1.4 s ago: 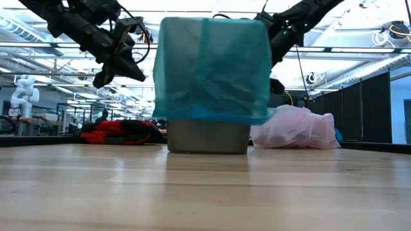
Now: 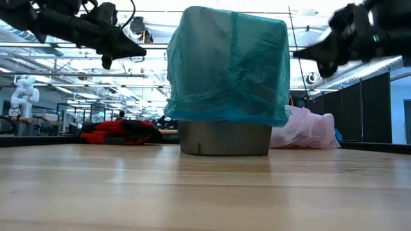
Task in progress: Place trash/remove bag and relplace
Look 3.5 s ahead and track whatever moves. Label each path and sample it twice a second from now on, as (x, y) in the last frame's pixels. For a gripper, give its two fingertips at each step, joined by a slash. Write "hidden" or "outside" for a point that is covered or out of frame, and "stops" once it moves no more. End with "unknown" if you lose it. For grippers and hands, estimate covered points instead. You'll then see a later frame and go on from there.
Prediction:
robot's left gripper: (149, 50)/(149, 50) (113, 47)/(113, 47) (117, 72)/(117, 72) stops
robot's right gripper: (291, 52)/(291, 52) (300, 53)/(300, 53) (305, 71)/(305, 71) (307, 79)/(307, 79) (310, 92)/(310, 92) stops

